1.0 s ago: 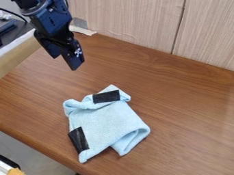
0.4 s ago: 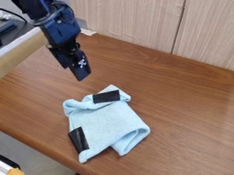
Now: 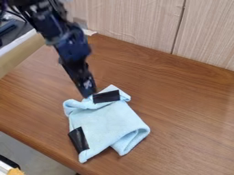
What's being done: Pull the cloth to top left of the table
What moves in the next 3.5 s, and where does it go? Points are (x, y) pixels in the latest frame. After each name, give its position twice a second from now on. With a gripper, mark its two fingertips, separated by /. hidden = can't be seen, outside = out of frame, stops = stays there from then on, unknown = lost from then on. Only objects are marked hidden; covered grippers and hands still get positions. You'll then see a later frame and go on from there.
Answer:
light blue cloth with black tape: (105, 123) (105, 123) (106, 123) (108, 107) (103, 94) (93, 86) (93, 90) (93, 90)
black robot gripper: (80, 88)/(87, 97) (88, 100)/(91, 107) (91, 103)/(93, 106) (90, 73)/(93, 76) (83, 56)/(86, 60) (66, 60)/(71, 64) (54, 66)/(68, 71) (49, 55)/(70, 65)

